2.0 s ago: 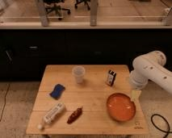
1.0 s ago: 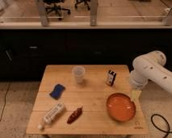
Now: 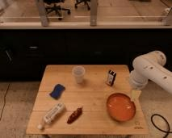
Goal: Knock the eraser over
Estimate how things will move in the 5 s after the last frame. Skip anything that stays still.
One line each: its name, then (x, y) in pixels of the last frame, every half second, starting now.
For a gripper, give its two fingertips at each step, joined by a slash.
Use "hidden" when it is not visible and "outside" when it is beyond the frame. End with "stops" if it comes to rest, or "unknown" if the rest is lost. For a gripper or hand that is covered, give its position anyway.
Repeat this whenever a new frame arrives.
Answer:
robot's right gripper: (133, 99)/(128, 79) (133, 99)/(128, 79) (133, 99)/(128, 79) (130, 93)/(127, 80) (127, 85)/(127, 83) (121, 80)/(120, 79) (117, 79)/(117, 78) (113, 78)/(113, 77) (111, 77)/(111, 76) (110, 76)/(109, 75) (109, 76)/(109, 75)

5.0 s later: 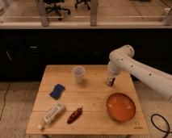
robot's right gripper: (109, 76)/(109, 75) (108, 75)/(108, 74) (107, 75)/(107, 74) (106, 74)/(106, 73) (105, 73)/(104, 72) (103, 72)/(103, 71) (102, 72)/(102, 71) (101, 72)/(101, 71) stops

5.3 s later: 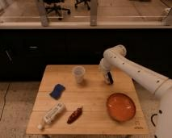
black and white eraser: (108, 77) (109, 77) (109, 77) (110, 77) (110, 78) (110, 78) (111, 78) (112, 79) (112, 79) stops
robot's right gripper: (100, 71)/(100, 70) (100, 71)/(100, 70) (101, 71)/(100, 70) (101, 72)/(101, 71) (102, 72)/(101, 71) (102, 72)/(102, 71) (102, 72)/(102, 71) (103, 72)/(103, 71) (103, 72)/(103, 71) stops

